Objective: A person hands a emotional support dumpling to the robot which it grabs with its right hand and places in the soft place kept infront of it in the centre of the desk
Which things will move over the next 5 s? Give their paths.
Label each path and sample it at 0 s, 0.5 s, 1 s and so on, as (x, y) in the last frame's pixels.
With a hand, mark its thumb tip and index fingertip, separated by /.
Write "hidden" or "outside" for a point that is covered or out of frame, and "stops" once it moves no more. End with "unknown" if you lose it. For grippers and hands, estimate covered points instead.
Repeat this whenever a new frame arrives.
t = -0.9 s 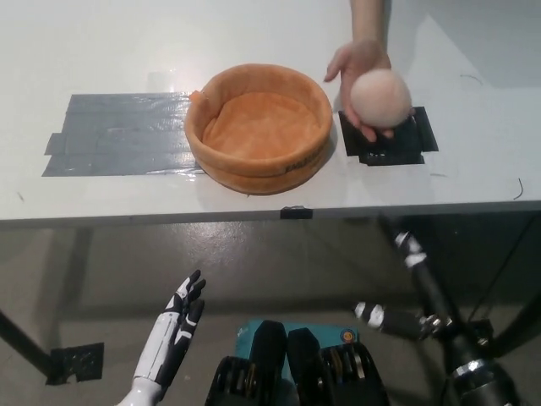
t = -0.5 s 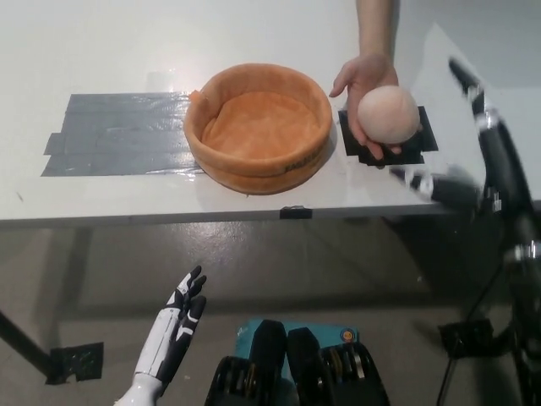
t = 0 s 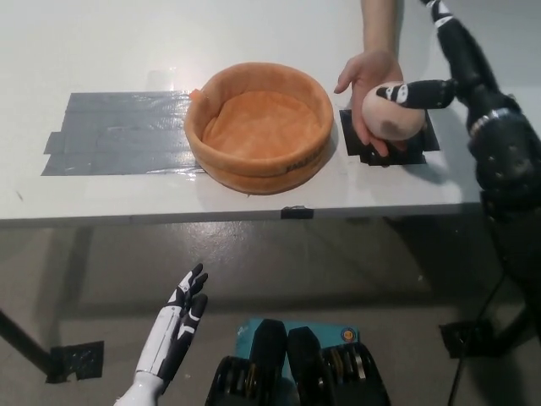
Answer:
pale pink plush dumpling: (393, 111) (392, 110) (399, 121) (409, 99) (350, 11) (277, 43) (281, 94) (276, 121) (271, 124) (265, 124) (273, 124)
left robot hand: (204, 295)/(201, 264) (205, 291)/(202, 259) (205, 291)/(202, 259) (205, 290)/(202, 258) (205, 288)/(202, 255) (206, 285)/(204, 253) (208, 283)/(205, 250) (208, 277)/(206, 245) (209, 270)/(207, 238) (211, 272)/(209, 239) (210, 284)/(207, 253)
right robot hand: (377, 92)/(415, 0) (363, 129)/(390, 46) (380, 150)/(400, 91) (392, 124)/(413, 69) (328, 39)/(363, 0) (255, 73)/(277, 5) (246, 116)/(256, 30) (257, 119)/(269, 16) (316, 189)/(358, 86) (364, 296)/(396, 202) (353, 330)/(377, 246)
human hand: (336, 91)/(366, 144) (338, 90)/(365, 148) (346, 101)/(354, 163) (349, 93)/(371, 149) outside outside outside outside outside outside outside

